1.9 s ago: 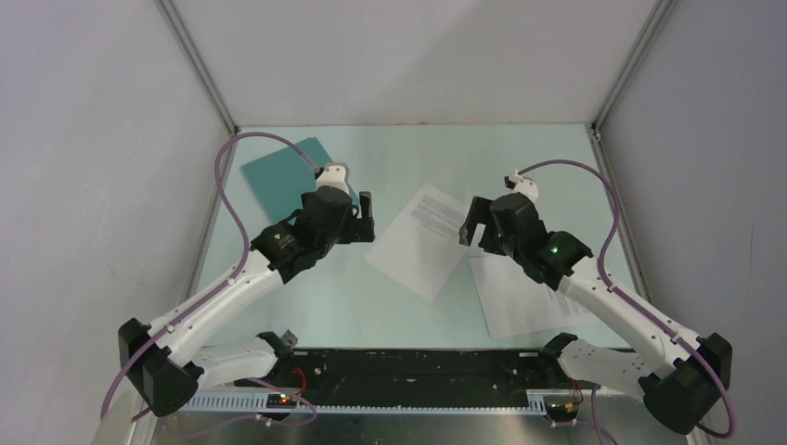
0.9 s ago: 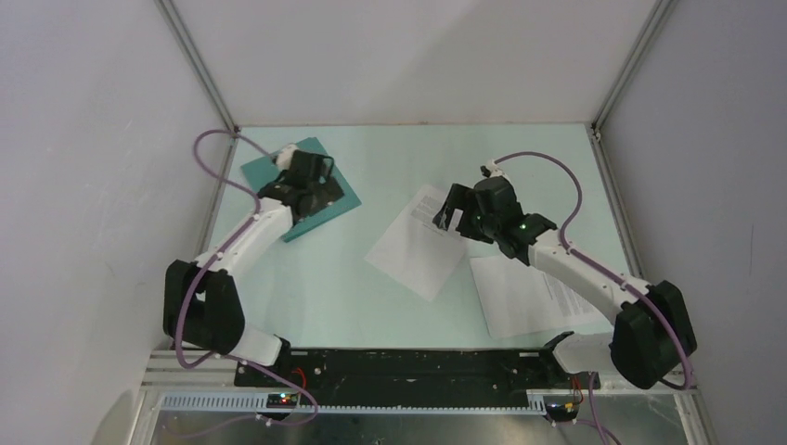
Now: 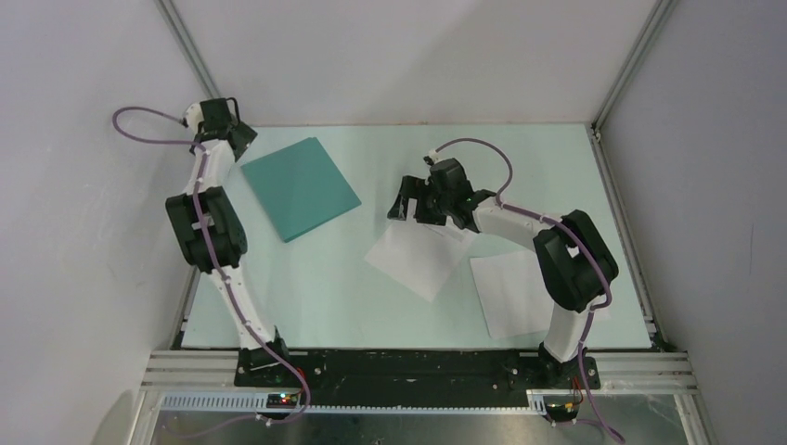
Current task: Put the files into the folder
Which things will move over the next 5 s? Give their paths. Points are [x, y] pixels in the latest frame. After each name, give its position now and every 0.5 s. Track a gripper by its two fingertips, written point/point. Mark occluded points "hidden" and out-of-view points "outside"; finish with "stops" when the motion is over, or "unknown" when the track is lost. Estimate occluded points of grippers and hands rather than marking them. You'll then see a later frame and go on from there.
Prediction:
teal folder: [300, 188] [300, 188] [302, 188] [326, 201] [364, 212] [365, 213] [364, 212] [361, 211] [351, 209] [341, 212] [343, 221]
robot's left gripper: [228, 165]/[247, 140] [234, 152]/[249, 127] [250, 161]/[253, 133] [272, 185]/[276, 156] [304, 209]/[316, 181] [304, 209]/[318, 183] [304, 209]/[319, 183] [305, 208]/[320, 183] [288, 178]/[307, 148] [293, 190]/[313, 160] [296, 197]/[297, 196]
robot's right gripper: [389, 216]/[416, 219] [386, 221]/[413, 222] [389, 226]/[416, 227] [393, 226]/[421, 227] [382, 238]/[407, 244] [397, 233]/[418, 245] [393, 231]/[409, 245] [395, 236]/[396, 237] [372, 238]/[372, 238] [361, 248]/[361, 248] [356, 272]/[377, 251]

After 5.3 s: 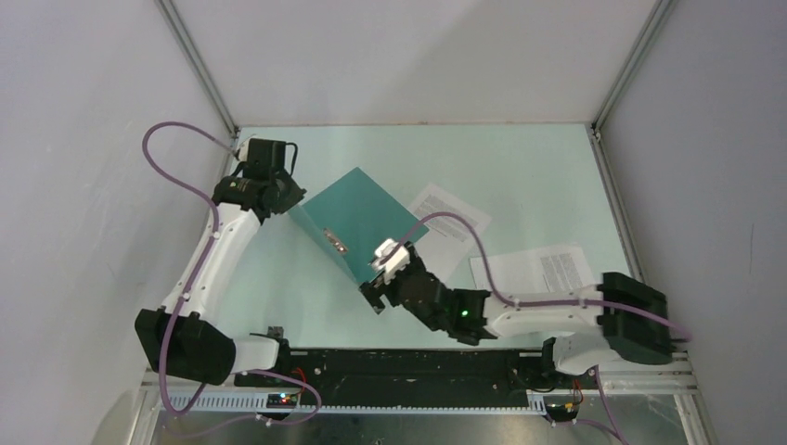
teal folder: [344, 226] [342, 229] [337, 229] [344, 222] [353, 225] [356, 230] [361, 230] [356, 229] [334, 228] [322, 230] [326, 231]
robot's left gripper: [294, 199]/[298, 197] [283, 222]/[301, 211] [269, 247]/[271, 245] [300, 217]/[303, 214] [231, 227]/[256, 199] [314, 188]/[334, 174] [356, 207]/[368, 200] [358, 221]/[369, 216] [332, 219]/[333, 219] [320, 221]/[342, 212] [384, 230]/[402, 229]
robot's right gripper: [364, 282]/[391, 256] [379, 251]/[408, 238] [363, 249]/[390, 242] [375, 237]/[403, 233] [372, 243]/[399, 239] [403, 229]/[429, 231] [458, 213]/[484, 221] [462, 217]/[487, 227] [456, 225]/[480, 234] [458, 229]/[483, 240] [463, 225]/[487, 239]

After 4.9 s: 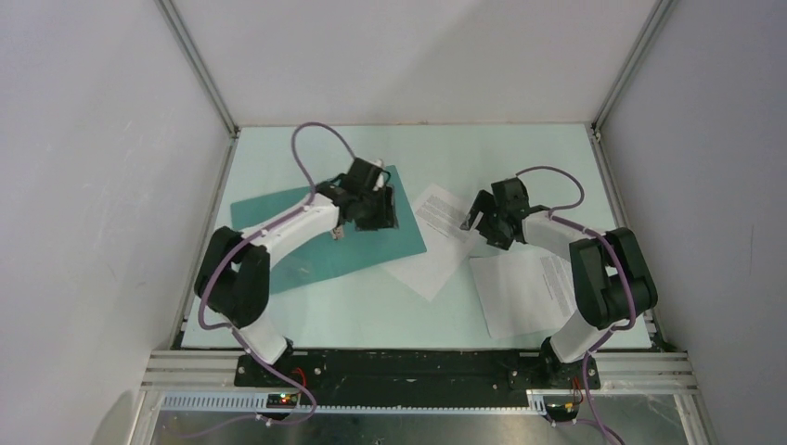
teal folder: [326, 231] [326, 231] [326, 231] [326, 231] [326, 231] [326, 231] [326, 231] [326, 231] [326, 231] [334, 234] [352, 240]
white printed sheet: [425, 242] [425, 242] [426, 242] [429, 243] [428, 245] [424, 248] [427, 249] [445, 239] [468, 224] [475, 218] [482, 214]
robot's left gripper: [377, 226]/[396, 224] [406, 175]/[422, 172] [413, 197]/[428, 195] [419, 202]/[432, 198] [424, 206]/[437, 202] [427, 208]/[439, 203] [428, 209]/[440, 204] [389, 201]/[409, 193] [323, 212]/[337, 206] [323, 226]/[333, 221] [343, 224]/[343, 224]
robot's right gripper: [463, 226]/[487, 240] [463, 220]/[486, 237] [465, 218]/[486, 237] [458, 211]/[477, 231] [451, 217]/[469, 236] [447, 234]/[465, 250] [454, 231]/[458, 235] [480, 219]/[480, 219] [492, 190]/[492, 190] [505, 185]/[505, 185] [507, 185]/[507, 185]

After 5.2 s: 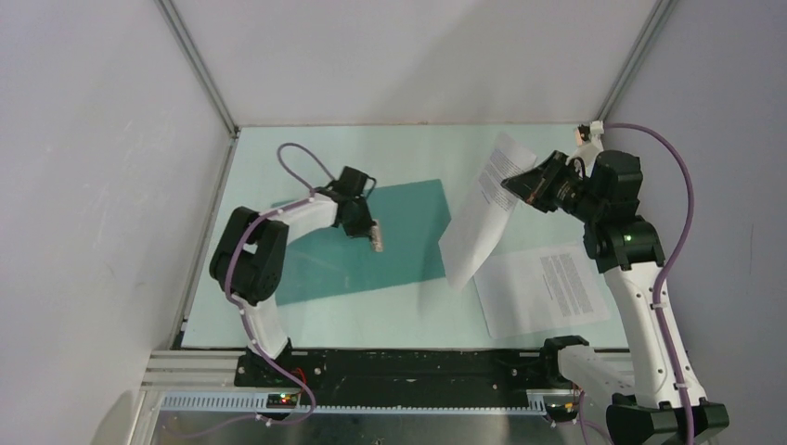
teal folder: [359, 242] [374, 247] [388, 251] [403, 256] stops
white printed sheet: [484, 213] [463, 221] [441, 230] [419, 238] [420, 233] [410, 236] [398, 239] [385, 238] [372, 242] [364, 245] [358, 245]
robot's left gripper: [372, 233]/[372, 233] [405, 248]/[414, 245] [347, 234]/[366, 224] [297, 265]/[317, 249] [293, 273]/[312, 256] [296, 278]/[313, 263] [305, 278]/[305, 278] stops
robot's right gripper: [504, 181]/[504, 181] [487, 189]/[487, 189] [442, 200]/[442, 200] [434, 203]/[434, 203] [433, 196]/[433, 196] [412, 206]/[412, 206] [410, 207]/[410, 207] [399, 207]/[399, 207] [386, 214]/[386, 214] [376, 211]/[376, 211] [368, 214]/[368, 214]

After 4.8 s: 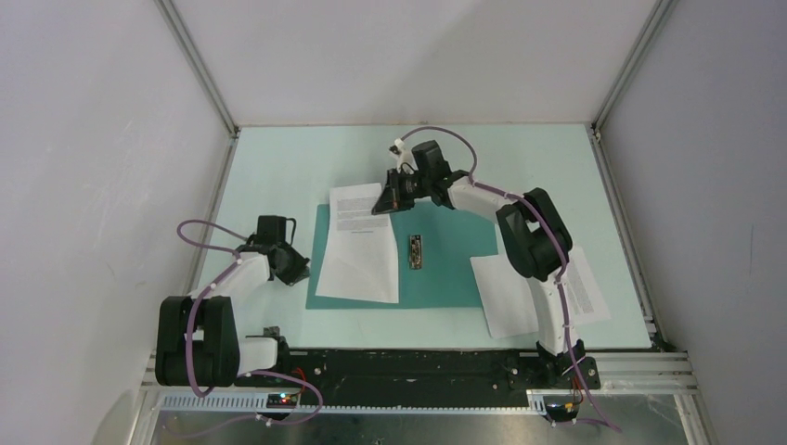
robot's right gripper: [373, 212]/[373, 212] [364, 216]/[364, 216] [363, 218]/[363, 218] [363, 220]/[363, 220] [357, 220]/[357, 220] [357, 220]/[357, 220] [360, 225]/[360, 225] [363, 225]/[363, 225] [359, 221]/[359, 221] [360, 225]/[362, 224] [370, 219]/[395, 213]

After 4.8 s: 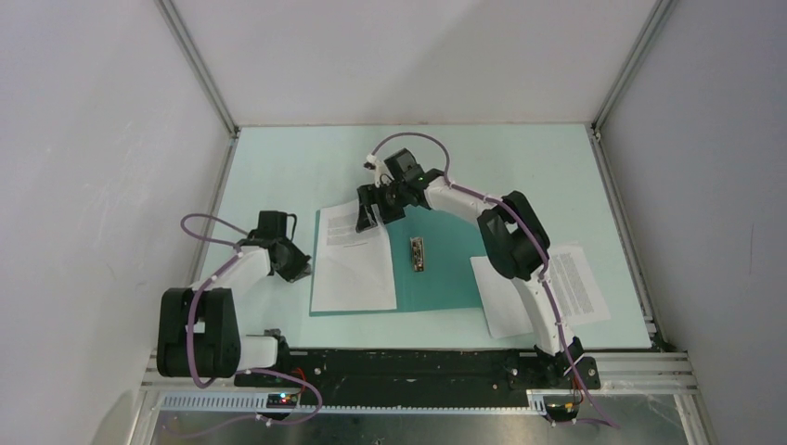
teal folder: [406, 259] [406, 259] [406, 259] [406, 259] [406, 259] [406, 259] [401, 260] [394, 262] stops
white printed sheet: [353, 256] [355, 258] [355, 259] [355, 259] [355, 259] [355, 259] [350, 262] [343, 269] [342, 272] stops
robot's left gripper: [308, 271]/[308, 271] [323, 242]/[326, 239] [322, 244]/[323, 243] [318, 226]/[318, 226] [361, 225]/[371, 220] [404, 236]/[413, 234] [410, 239]/[410, 239] [397, 245]/[397, 245] [395, 240]/[400, 238] [395, 243]/[398, 242] [392, 246]/[397, 244]
robot's right gripper: [358, 230]/[377, 224] [388, 202]/[405, 199] [382, 217]/[388, 216] [379, 224]/[384, 223] [401, 208]/[413, 207] [432, 261]/[442, 261] [428, 253]/[438, 253] [414, 259]/[423, 258] [414, 263]/[422, 262] stops

